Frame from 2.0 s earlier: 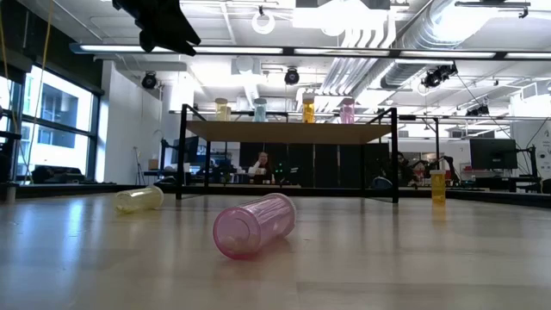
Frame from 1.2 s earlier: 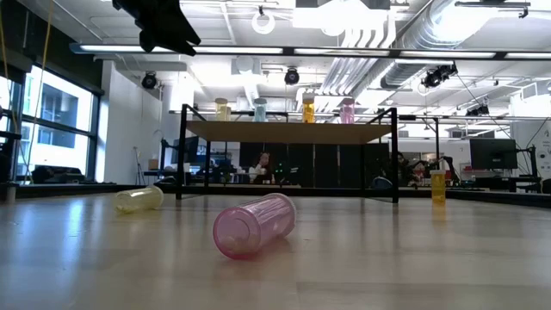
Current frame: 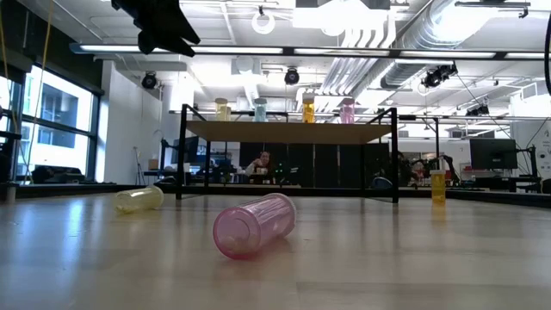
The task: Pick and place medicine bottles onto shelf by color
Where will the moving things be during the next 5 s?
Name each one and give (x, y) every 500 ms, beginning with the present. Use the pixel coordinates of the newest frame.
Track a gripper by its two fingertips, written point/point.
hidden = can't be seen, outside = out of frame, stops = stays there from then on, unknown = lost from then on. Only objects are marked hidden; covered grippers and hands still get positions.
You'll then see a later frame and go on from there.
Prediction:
robot's left gripper: (194, 55)/(199, 45) (189, 61)/(193, 49) (189, 61)/(193, 49) (189, 61)/(193, 49) (189, 57)/(192, 42) (188, 42)/(186, 20) (189, 44)/(185, 18) (215, 9)/outside outside outside outside
robot's right gripper: outside outside outside outside outside (410, 118)/(417, 133) (269, 37)/(275, 49) outside/(252, 9) outside outside outside

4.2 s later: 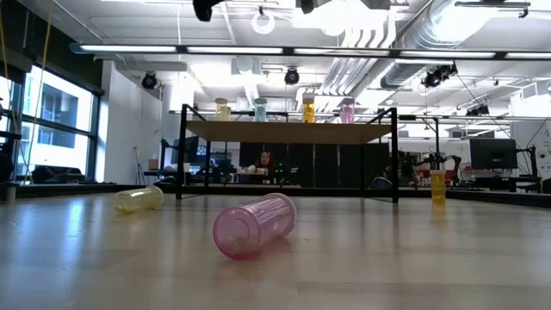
light blue medicine bottle: hidden hidden hidden hidden hidden (243, 17) (246, 51) (258, 43) (259, 40) stops
robot's left gripper: outside outside outside outside outside (244, 19)/(246, 14) (249, 52)/(251, 49) (261, 44)/(264, 40) (261, 43)/(264, 40) (262, 39)/(266, 36) (263, 37)/(266, 33)
robot's right gripper: outside outside outside outside outside/(254, 10) (270, 43)/(280, 53) (272, 16)/(279, 26) outside/(267, 11) (257, 19)/(262, 31) stops

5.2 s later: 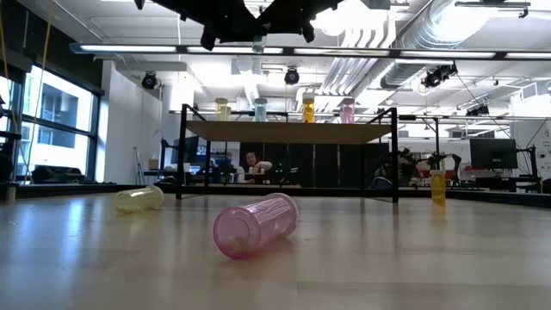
light blue medicine bottle: (260, 36) (268, 34) (268, 38) (263, 72) (257, 82) (257, 90) (258, 99) (259, 106) stops
robot's left gripper: (262, 38)/(266, 34) (255, 39)/(263, 28) (236, 4)/outside outside outside stops
robot's right gripper: (259, 23)/(261, 30) (264, 21)/(268, 28) (266, 32)/(269, 37) (261, 62)/(265, 67) (253, 70)/(257, 74) (253, 95)/(257, 97) stops

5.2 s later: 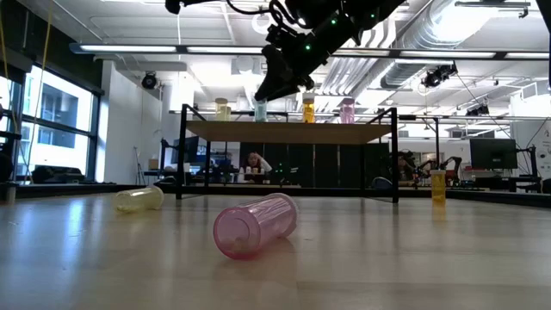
robot's left gripper: outside outside outside outside (225, 3)/outside (224, 5)/outside (208, 33)/(217, 19) (176, 65)/(187, 48) (162, 90)/(177, 74) (142, 124)/(156, 113) (128, 152)/(143, 147)
robot's right gripper: (257, 99)/(263, 100) (257, 99)/(263, 101) (259, 100)/(265, 101) (257, 99)/(263, 101) (254, 97)/(263, 101) (257, 79)/(266, 84) (264, 64)/(273, 72) (263, 59)/(273, 67) (263, 58)/(274, 68) (263, 57)/(275, 68) (257, 47)/(269, 60)

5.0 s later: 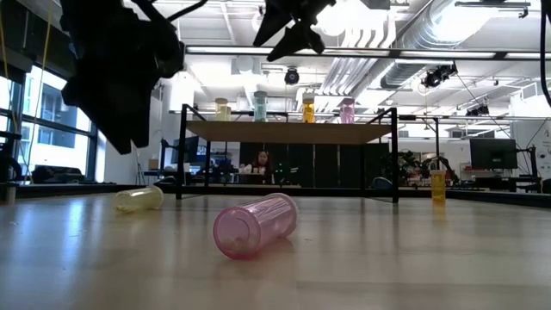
pale yellow medicine bottle: (139, 200) (139, 200) (140, 200) (148, 200) (161, 173) (175, 129) (205, 38) hidden hidden hidden hidden
robot's left gripper: (128, 152)/(143, 147) (119, 193)/(133, 198) (120, 207)/(132, 216) (122, 210)/(127, 216) (124, 203)/(125, 206) (150, 145)/(151, 142) (192, 57)/(194, 48) (216, 1)/outside outside outside outside
robot's right gripper: (257, 47)/(269, 60) (257, 43)/(268, 57) (257, 44)/(269, 58) (257, 44)/(269, 58) (261, 37)/(273, 52) (262, 28)/(273, 46) outside/(254, 21) outside outside outside outside

